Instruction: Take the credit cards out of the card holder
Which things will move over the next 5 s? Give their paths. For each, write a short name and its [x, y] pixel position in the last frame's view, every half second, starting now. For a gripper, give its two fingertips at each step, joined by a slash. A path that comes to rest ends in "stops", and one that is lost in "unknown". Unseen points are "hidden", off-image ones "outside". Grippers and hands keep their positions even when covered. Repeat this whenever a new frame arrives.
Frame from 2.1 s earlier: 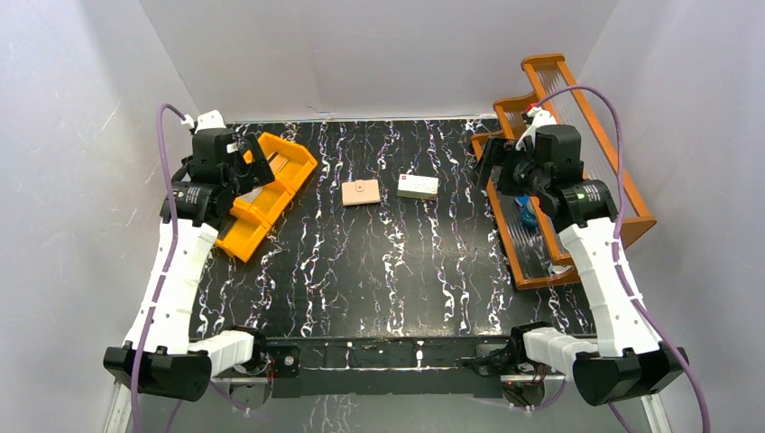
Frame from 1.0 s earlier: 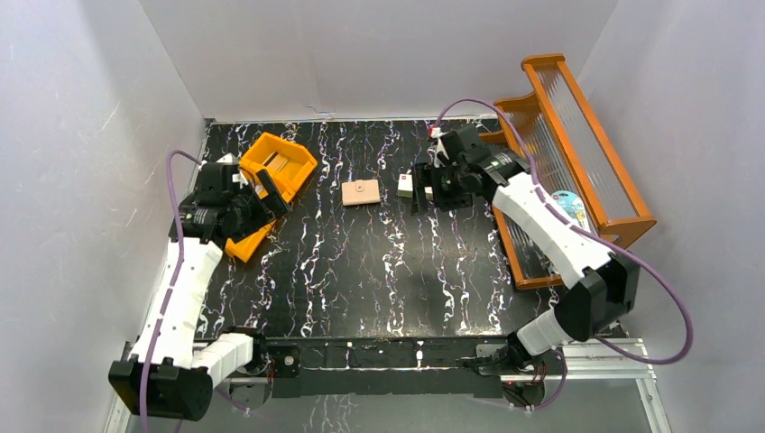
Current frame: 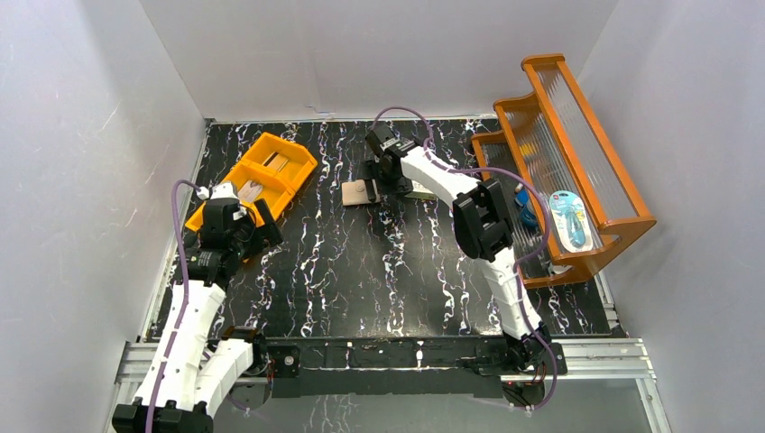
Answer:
tan card holder: [361, 193] [361, 193] [361, 193] [366, 203] [370, 239] [368, 279] [371, 280] [386, 285] [396, 294] stops
small white box: [417, 187] [433, 177] hidden [433, 172] stops
robot's left gripper: [243, 247]/[276, 233] [242, 245]/[275, 230] [242, 245]/[276, 231] [242, 245]/[276, 231] [243, 245]/[277, 231] [244, 246]/[278, 232] [244, 246]/[278, 233] [244, 247]/[278, 233] [256, 220]/[287, 203] [264, 196]/[289, 179] [262, 198]/[284, 182]
robot's right gripper: [373, 200]/[398, 195] [398, 184]/[423, 182] [351, 182]/[375, 175] [356, 190]/[373, 184] [377, 246]/[397, 243] [369, 245]/[395, 239] [352, 272]/[368, 260] [390, 286]/[411, 283] [387, 268]/[413, 268] [392, 265]/[419, 265] [396, 267]/[424, 266]

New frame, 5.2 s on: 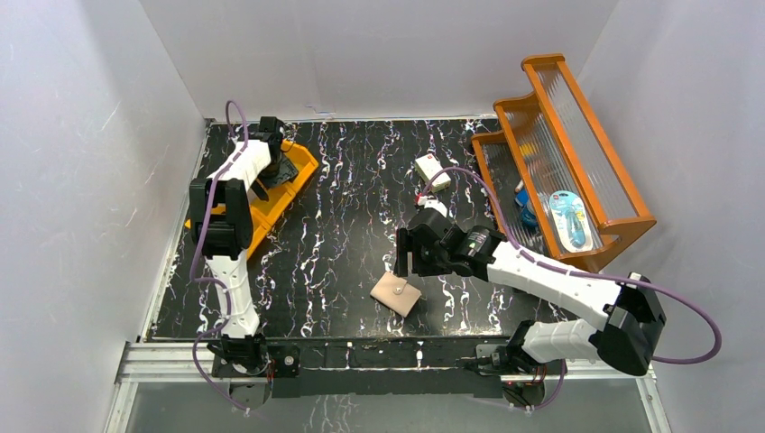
tan card holder: [396, 294] [396, 294] [396, 294] [396, 294] [396, 294] [396, 294] [396, 294] [383, 299] stops
yellow three-compartment bin: [253, 195] [274, 204] [296, 211] [328, 215] [342, 216] stops
robot's left gripper: [267, 201]/[286, 188] [285, 212]/[304, 203] [316, 217]/[333, 213] [356, 229]/[372, 230] [354, 221]/[382, 224] [312, 217]/[348, 212] [295, 258]/[329, 248] [302, 274]/[336, 264] [297, 279]/[331, 268] [290, 280]/[324, 266] [299, 279]/[332, 266]
robot's right gripper: [395, 269]/[424, 268] [396, 271]/[424, 270] [404, 275]/[433, 277] [418, 274]/[447, 281] [417, 275]/[447, 282] [403, 283]/[431, 281] [397, 296]/[420, 291] [380, 315]/[399, 312] [374, 294]/[393, 290] [370, 295]/[388, 292] [378, 296]/[391, 294]

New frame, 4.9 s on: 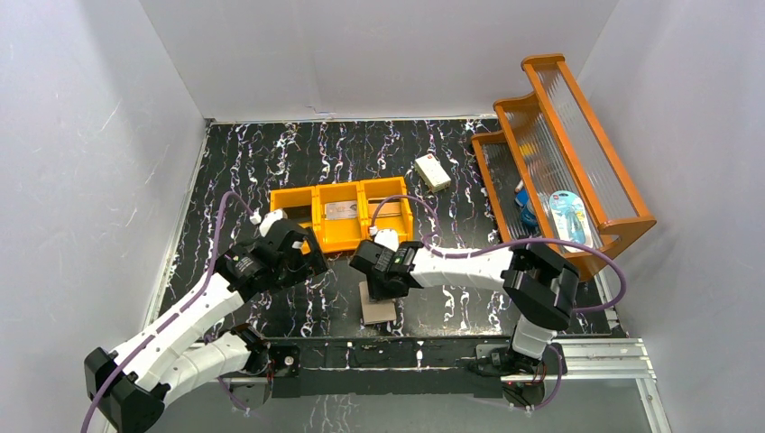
tan card holder: [378, 301] [378, 301] [378, 301] [378, 301] [378, 301] [378, 301] [378, 301] [372, 300] [364, 297] [351, 302] [352, 301]
robot's left gripper: [290, 280]/[324, 266] [313, 286]/[345, 275] [324, 294]/[353, 286] [325, 294]/[354, 286] [325, 294]/[354, 287] [326, 294]/[355, 287] [326, 295]/[355, 288] [325, 294]/[354, 287] [309, 279]/[340, 270] [301, 281]/[334, 272] [299, 282]/[332, 272]
robot's right gripper: [376, 296]/[391, 294] [379, 295]/[390, 295] [381, 294]/[390, 295] [385, 293]/[397, 294] [395, 294]/[407, 294] [396, 293]/[403, 293] [396, 296]/[403, 295] [396, 292]/[397, 292] [369, 285]/[370, 285] [359, 292]/[361, 292] [360, 282]/[361, 282]

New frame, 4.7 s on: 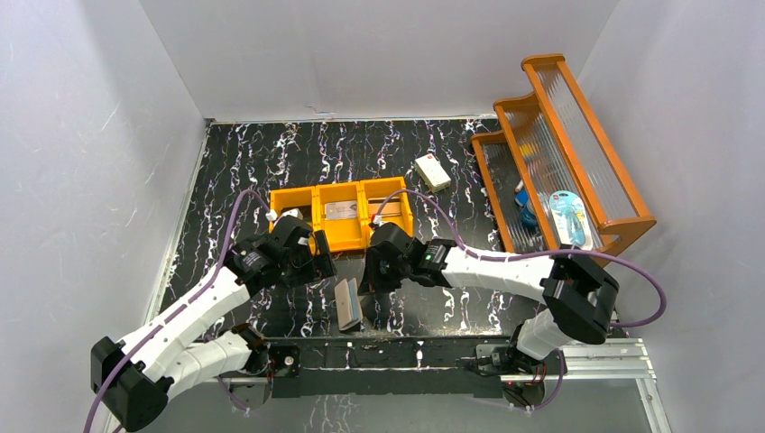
tan card holder: [348, 304] [353, 299] [355, 295] [366, 293] [373, 295] stops
robot's left gripper: [301, 281]/[334, 272] [299, 282]/[331, 272] [297, 281]/[330, 271] [325, 275]/[353, 268] [344, 282]/[369, 277] [349, 288]/[373, 284] [353, 294]/[375, 290] [348, 290]/[373, 285] [356, 295]/[379, 292] [367, 294]/[389, 291] [389, 294]/[408, 292]
robot's right gripper: [359, 291]/[361, 291] [359, 283]/[361, 283] [357, 281]/[358, 281] [406, 289]/[408, 290] [412, 296]/[415, 297] [411, 296]/[414, 297] [409, 295]/[412, 296] stops

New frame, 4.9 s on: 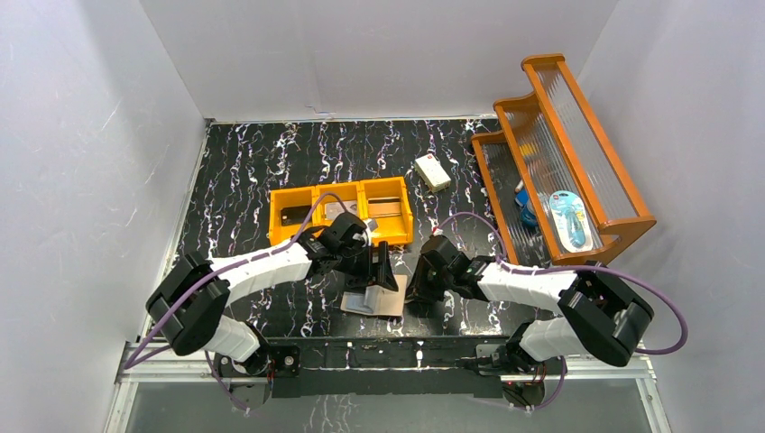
robot's left gripper: [376, 293]/[398, 289] [393, 295]/[409, 294] [391, 305]/[401, 304] [390, 307]/[398, 307] [372, 295]/[387, 295] [349, 291]/[367, 292] [353, 299]/[362, 299] [353, 299]/[364, 299] [351, 297]/[365, 296] [353, 291]/[368, 290] [357, 278]/[372, 276]
robot's right gripper: [404, 295]/[408, 297] [413, 287]/[421, 290] [414, 277]/[418, 280] [395, 277]/[399, 279] [394, 292]/[398, 294] [388, 291]/[393, 293] [375, 290]/[383, 293] [375, 291]/[377, 292] stops

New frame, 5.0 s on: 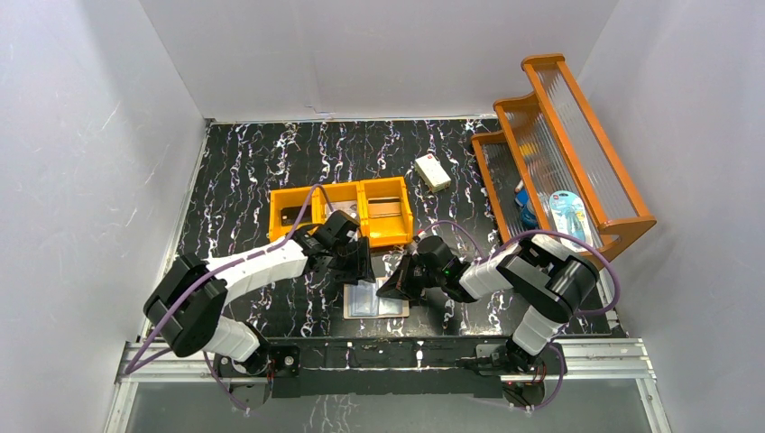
robot's left gripper: [359, 282]/[373, 280] [356, 282]/[371, 280] [355, 283]/[371, 282] [366, 285]/[378, 283] [374, 288]/[375, 288] [378, 286]/[387, 285] [381, 293]/[396, 293] [358, 282]/[381, 281] [363, 282]/[387, 280] [372, 292]/[394, 290] [377, 294]/[398, 292]
robot's right gripper: [380, 293]/[380, 293] [380, 294]/[380, 294] [380, 294]/[380, 294] [380, 293]/[380, 294] [380, 291]/[384, 293] [394, 274]/[405, 279] [410, 277]/[418, 282] [404, 284]/[410, 287] [397, 292]/[402, 295] stops

